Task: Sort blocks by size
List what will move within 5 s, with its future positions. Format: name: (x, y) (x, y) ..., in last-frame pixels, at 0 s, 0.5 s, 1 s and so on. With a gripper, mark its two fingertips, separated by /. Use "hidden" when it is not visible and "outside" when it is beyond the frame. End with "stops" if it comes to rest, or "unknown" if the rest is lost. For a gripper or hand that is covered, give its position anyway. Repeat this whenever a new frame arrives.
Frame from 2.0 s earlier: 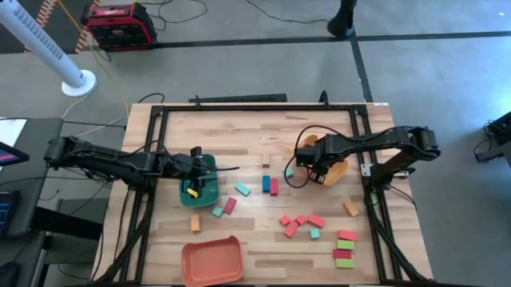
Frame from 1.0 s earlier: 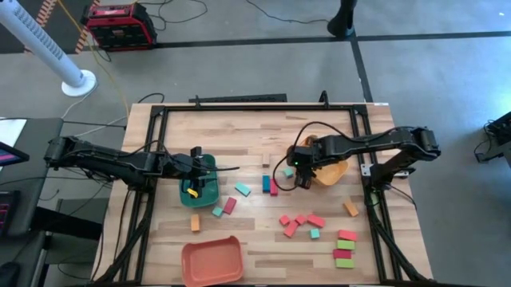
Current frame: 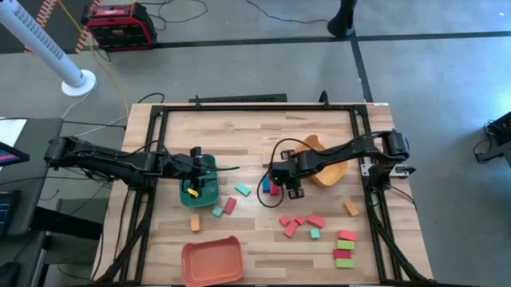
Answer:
robot's left gripper: (216, 169)/(217, 178) (216, 169)/(217, 178) (216, 169)/(217, 178) (217, 169)/(217, 178) (216, 169)/(216, 178) (216, 169)/(216, 178) (216, 169)/(217, 178) (216, 169)/(217, 178) (217, 168)/(217, 178) (226, 168)/(225, 178) (243, 177)/(240, 187)
robot's right gripper: (288, 182)/(286, 172) (287, 179)/(285, 167) (289, 182)/(287, 170) (287, 178)/(286, 170) (304, 166)/(305, 157) (321, 162)/(324, 154) (319, 163)/(323, 155) (319, 164)/(324, 155) (319, 164)/(324, 153) (315, 162)/(320, 152) (309, 163)/(314, 152)

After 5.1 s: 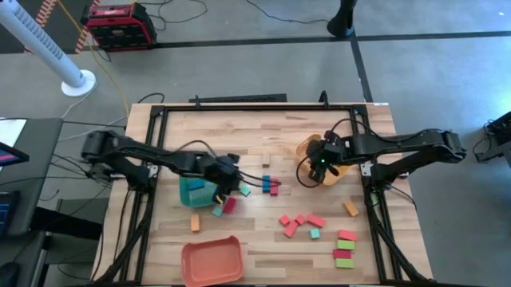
robot's left gripper: (244, 180)/(240, 189) (246, 188)/(242, 196) (247, 187)/(243, 195) (249, 187)/(245, 195) (250, 187)/(245, 194) (250, 184)/(246, 192) (245, 179)/(244, 182) (224, 169)/(224, 171) (200, 176)/(200, 179) stops

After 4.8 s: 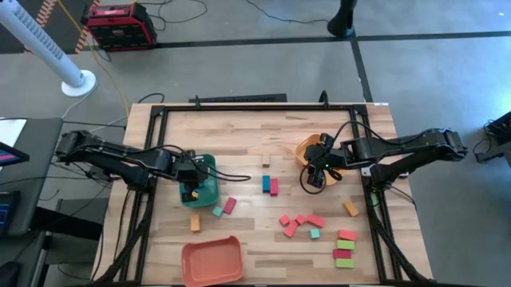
long dark red block: (229, 206) (229, 206) (229, 206) (229, 206) hidden hidden hidden hidden hidden (224, 201) (228, 191)
robot's left gripper: (200, 176)/(201, 181) (202, 171)/(203, 179) (217, 170)/(217, 178) (233, 189)/(231, 197) (232, 194)/(232, 204) (232, 196)/(233, 206) (230, 198)/(233, 208) (230, 197)/(233, 207) (227, 198)/(228, 202) (235, 197)/(235, 200) (239, 188)/(239, 190)

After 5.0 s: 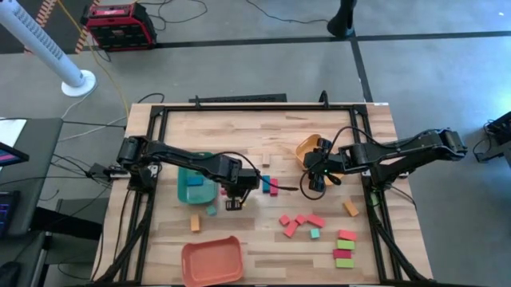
long dark red block: (228, 191) hidden hidden hidden hidden hidden hidden hidden hidden (205, 179) (205, 179)
robot's left gripper: (239, 188)/(239, 190) (219, 171)/(219, 174) (207, 167)/(208, 169) (207, 170)/(207, 173) (207, 172)/(208, 175) (208, 171)/(209, 174) (208, 171)/(209, 174) (207, 168)/(209, 173) (216, 150)/(218, 155) (223, 133)/(225, 140) (233, 131)/(235, 137)
robot's right gripper: (303, 172)/(305, 160) (303, 172)/(305, 160) (303, 172)/(305, 160) (303, 172)/(305, 160) (303, 178)/(305, 165) (303, 181)/(305, 169) (303, 181)/(305, 168) (304, 181)/(306, 168) (303, 179)/(305, 167) (305, 174)/(307, 161) (311, 179)/(312, 166)

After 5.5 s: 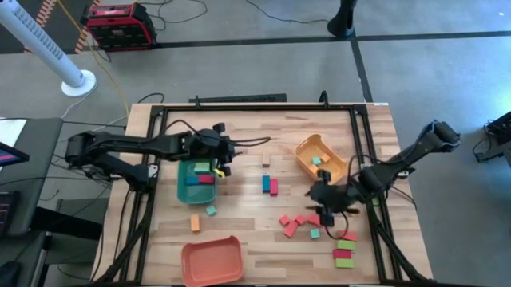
robot's left gripper: (241, 146)/(242, 152) (244, 160)/(244, 166) (245, 168)/(245, 175) (245, 169)/(245, 175) (245, 169)/(245, 175) (244, 171)/(244, 177) (243, 176)/(243, 182) (243, 181)/(243, 187) (243, 184)/(242, 190) (243, 184)/(242, 191) (236, 186)/(235, 192)
robot's right gripper: (305, 210)/(305, 196) (303, 233)/(304, 220) (301, 225)/(302, 213) (297, 221)/(299, 209) (299, 218)/(300, 209) (303, 181)/(307, 173) (318, 156)/(324, 150) (323, 157)/(329, 151) (321, 160)/(328, 154) (320, 160)/(327, 153) (312, 158)/(319, 150)

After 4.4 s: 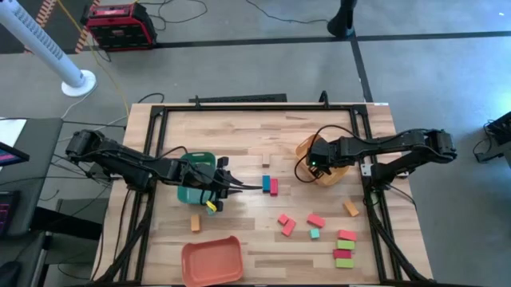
long teal block: hidden hidden hidden (202, 169) (199, 168) (195, 167) (191, 165) stops
long dark red block: hidden hidden hidden (205, 179) (203, 180) (200, 182) (198, 184) stops
green bin: (197, 179) (197, 179) (197, 179) (197, 179) (196, 176) (194, 173) (192, 170) stops
robot's left gripper: (243, 184)/(242, 190) (238, 186)/(237, 192) (221, 205)/(219, 210) (218, 207)/(213, 214) (215, 209)/(208, 217) (212, 206)/(204, 214) (212, 204)/(204, 211) (209, 202)/(204, 207) (215, 204)/(210, 209) (218, 217)/(212, 223) (205, 198)/(201, 204)
robot's right gripper: (321, 160)/(328, 153) (315, 157)/(323, 150) (301, 170)/(307, 160) (299, 170)/(304, 161) (296, 170)/(302, 160) (296, 170)/(302, 161) (296, 171)/(301, 162) stops

